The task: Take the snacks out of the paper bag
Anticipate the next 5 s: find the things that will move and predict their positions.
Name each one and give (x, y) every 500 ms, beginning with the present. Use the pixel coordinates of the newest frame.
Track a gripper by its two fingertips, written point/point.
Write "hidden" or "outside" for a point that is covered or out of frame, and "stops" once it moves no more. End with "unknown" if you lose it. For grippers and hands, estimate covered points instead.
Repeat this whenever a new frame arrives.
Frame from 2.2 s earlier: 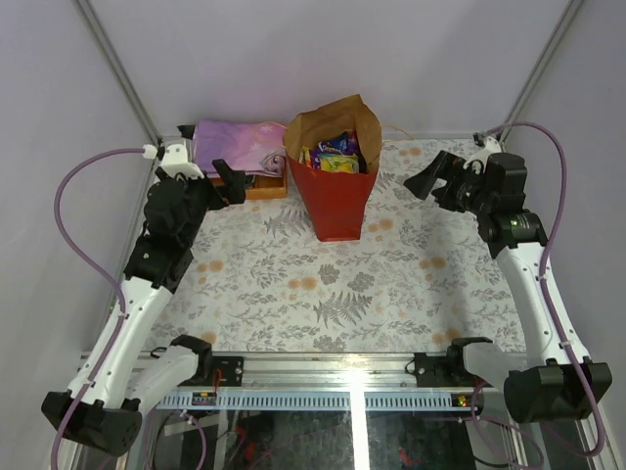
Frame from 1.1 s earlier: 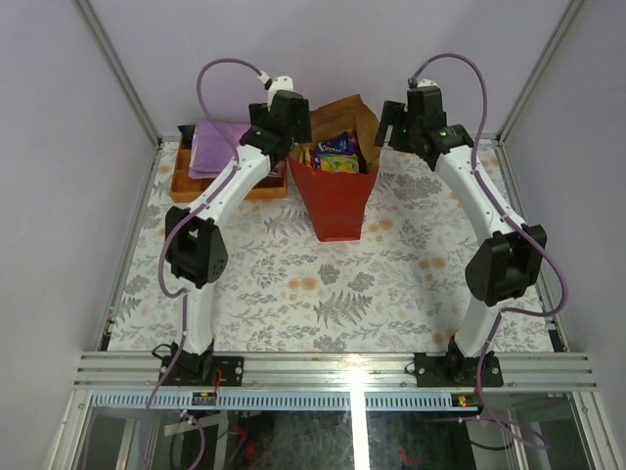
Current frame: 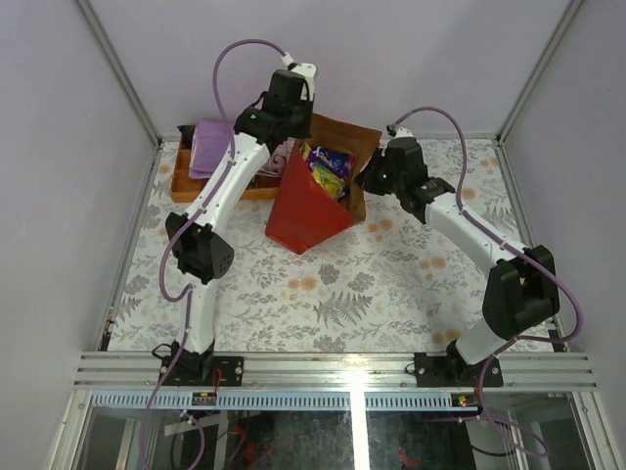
red paper bag: (321, 184) (358, 218) (356, 203) (344, 183) (342, 185) (341, 185) (340, 184) (339, 187) (339, 193) (338, 200) (338, 205)
green snack packet: (328, 183) (372, 237) (374, 235) (349, 219) (345, 222) (344, 222) (349, 228) (377, 220) (419, 196) (453, 174) (457, 168)
orange Fox's candy packet: (309, 159) (370, 204) (382, 209) (360, 191) (358, 195) (359, 196) (357, 202) (353, 207) (347, 210) (341, 213) (338, 218)
purple Fox's candy packet: (325, 166) (375, 210) (379, 224) (356, 205) (354, 208) (353, 208) (354, 211) (352, 217) (347, 223) (342, 228) (339, 234)
robot's left gripper: (303, 126)/(303, 126) (383, 167)/(383, 167) (395, 172)/(395, 172) (369, 156)/(369, 156) (370, 161)/(370, 161) (370, 161)/(370, 161) (370, 161)/(370, 161) (366, 158)/(366, 158) (355, 162)/(355, 162) (355, 175)/(355, 175) (356, 192)/(356, 192)
robot's right gripper: (357, 179)/(357, 179) (394, 239)/(394, 239) (382, 240)/(382, 240) (362, 223)/(381, 237) (360, 219)/(372, 229) (352, 219)/(353, 221) (358, 225)/(358, 225) (412, 216)/(412, 216) (460, 187)/(460, 187) (469, 166)/(469, 166) (468, 164)/(468, 164)

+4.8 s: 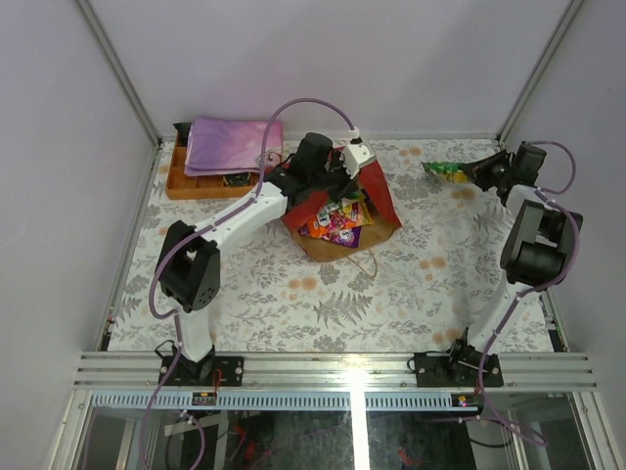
red paper bag: (338, 204) (338, 207) (338, 210) (339, 211) (339, 210) (339, 208) (335, 212) (325, 221) stops
green snack packet: (448, 171) (469, 164) (463, 175) (458, 180) (461, 158) (456, 158) stops
green snack packet: (344, 200) (344, 202) (347, 202) (349, 202) (349, 202) (348, 202) (340, 211) (325, 228) (320, 233) stops
orange Fox's candy packet: (338, 217) (338, 220) (341, 220) (343, 220) (342, 220) (339, 221) (332, 229) (322, 243) (319, 248) stops
purple Fox's candy packet: (339, 233) (338, 236) (338, 237) (340, 237) (340, 237) (340, 236) (333, 242) (318, 255) (313, 258) stops
robot's left gripper: (356, 187)/(356, 187) (359, 189)/(359, 189) (365, 186)/(365, 186) (367, 187)/(367, 187) (366, 188)/(366, 188) (354, 182)/(367, 199) (333, 174)/(354, 199) (313, 178)/(339, 196) (262, 220)/(291, 214) (238, 234)/(267, 221) (245, 201)/(268, 189)
robot's right gripper: (461, 167)/(461, 167) (483, 161)/(483, 161) (474, 182)/(474, 182) (467, 193)/(467, 193) (467, 143)/(467, 156) (441, 160)/(446, 185) (415, 195)/(433, 213) (385, 170)/(411, 180) (344, 230)/(371, 216) (357, 243)/(386, 232) (376, 200)/(390, 208)

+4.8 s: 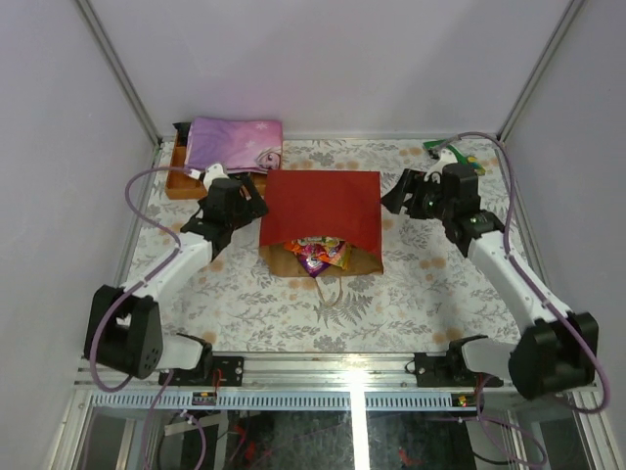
red paper bag: (322, 223) (322, 223) (326, 221) (332, 219) (346, 217) (348, 214) (350, 212) (350, 212) (350, 209) (345, 195) (339, 183)
green snack packet: (320, 233) (320, 233) hidden hidden hidden hidden (350, 225) (350, 225) (351, 221) (347, 206) (342, 192)
orange Fox's candy packet: (319, 248) (319, 248) (322, 247) (328, 246) (341, 244) (342, 241) (343, 239) (343, 239) (345, 234) (340, 219) (334, 205)
purple Fox's candy packet: (313, 258) (313, 258) (316, 257) (321, 256) (331, 254) (335, 251) (338, 249) (338, 249) (340, 246) (335, 232) (329, 216)
robot's left gripper: (235, 217)/(263, 203) (258, 197)/(274, 188) (285, 184)/(286, 184) (278, 171)/(298, 164) (259, 196)/(284, 186) (276, 194)/(298, 181) (266, 185)/(285, 166) (293, 184)/(309, 170) (300, 176)/(301, 174) (295, 167)/(295, 167) (288, 143)/(288, 143)
robot's right gripper: (380, 201)/(402, 203) (372, 202)/(381, 209) (375, 204)/(375, 204) (389, 196)/(389, 196) (403, 197)/(403, 197) (401, 198)/(401, 198) (400, 198)/(400, 198) (400, 198)/(400, 198) (397, 198)/(397, 198) (388, 183)/(388, 183) (381, 165)/(381, 165)

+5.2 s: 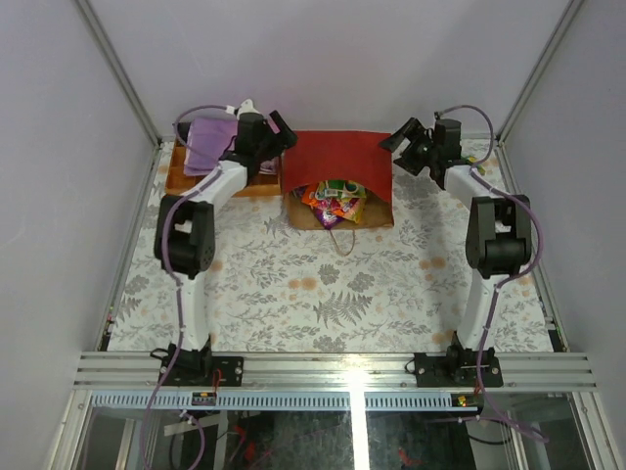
green snack packet: (341, 189) (341, 189) (341, 189) (343, 188) (343, 187) (340, 184) (341, 198) (357, 232) (425, 239) (448, 201) (453, 199)
orange Fox's candy packet: (334, 203) (334, 203) (334, 203) (334, 203) (334, 203) (332, 201) (337, 206) (347, 211) stops
purple Fox's candy packet: (328, 211) (328, 211) (328, 211) (328, 211) (328, 211) (327, 211) (325, 208) (317, 198) stops
robot's left gripper: (270, 146)/(291, 134) (235, 155)/(261, 140) (239, 164)/(263, 150) (238, 170)/(262, 155) (236, 171)/(259, 155) (231, 169)/(254, 153) (230, 170)/(253, 154) (230, 168)/(253, 153) (236, 168)/(259, 153) (241, 165)/(264, 152) (243, 165)/(265, 152)
robot's right gripper: (379, 145)/(394, 161) (384, 203)/(396, 221) (335, 203)/(341, 214) (329, 184)/(332, 197) (333, 188)/(335, 201) (328, 185)/(328, 185) (335, 206)/(335, 206) (356, 214)/(356, 214) (431, 229)/(431, 229) (468, 185)/(468, 185) (453, 200)/(453, 200)

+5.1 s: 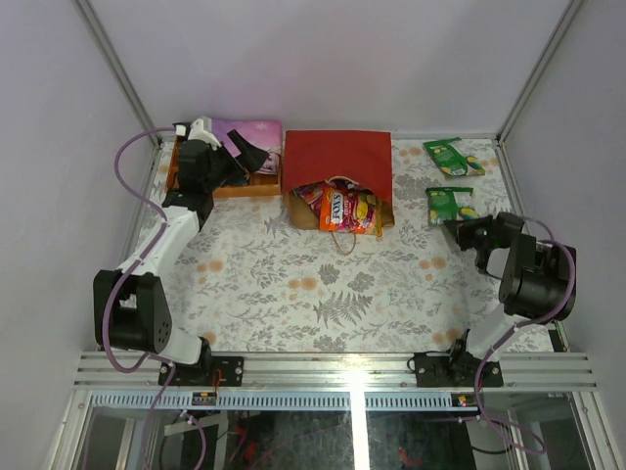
robot's left gripper: (243, 165)/(266, 152) (244, 166)/(267, 153) (240, 166)/(264, 153) (250, 189)/(274, 176) (283, 215)/(309, 209) (290, 205)/(314, 200) (290, 205)/(314, 200) (280, 207)/(306, 202) (268, 205)/(295, 198) (251, 224)/(277, 212) (259, 253)/(283, 242)
robot's right gripper: (445, 220)/(445, 220) (442, 226)/(442, 226) (454, 217)/(452, 230) (426, 205)/(437, 228) (385, 201)/(402, 211) (377, 197)/(396, 201) (369, 197)/(387, 201) (356, 215)/(373, 218) (374, 220)/(392, 225) (358, 254)/(383, 254) (319, 244)/(347, 234)

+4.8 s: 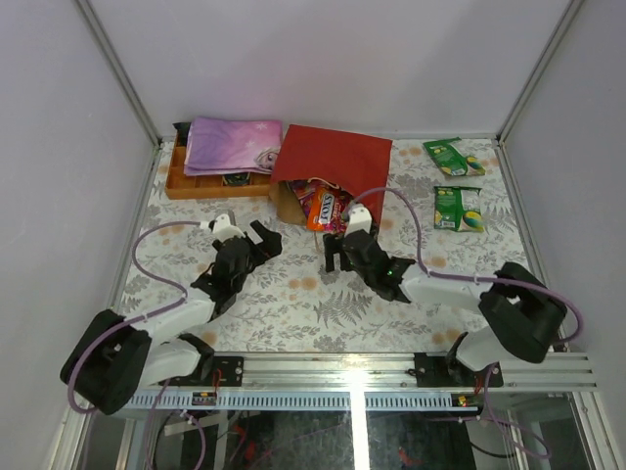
orange Fox's candy packet: (338, 212) (338, 212) (338, 212) (336, 210) (335, 209) (335, 210) (335, 211) (335, 211) (335, 211) (331, 236) (287, 256)
purple Fox's candy packet: (312, 195) (312, 195) (312, 195) (314, 195) (316, 195) (319, 196) (319, 196) (319, 196) (319, 197) (322, 201) (323, 203)
robot's left gripper: (254, 246)/(279, 235) (265, 247)/(287, 237) (273, 232)/(294, 220) (277, 228)/(298, 217) (277, 231)/(298, 219) (277, 236)/(298, 224) (279, 236)/(301, 224) (277, 234)/(300, 222) (266, 227)/(288, 215) (241, 225)/(266, 210) (216, 204)/(240, 183)
robot's right gripper: (327, 252)/(355, 245) (313, 244)/(339, 231) (318, 235)/(341, 223) (313, 226)/(333, 214) (310, 229)/(326, 217) (310, 233)/(324, 219) (313, 228)/(326, 216) (310, 223)/(315, 219) (311, 218)/(311, 218) (320, 235)/(320, 235) (251, 270)/(251, 270)

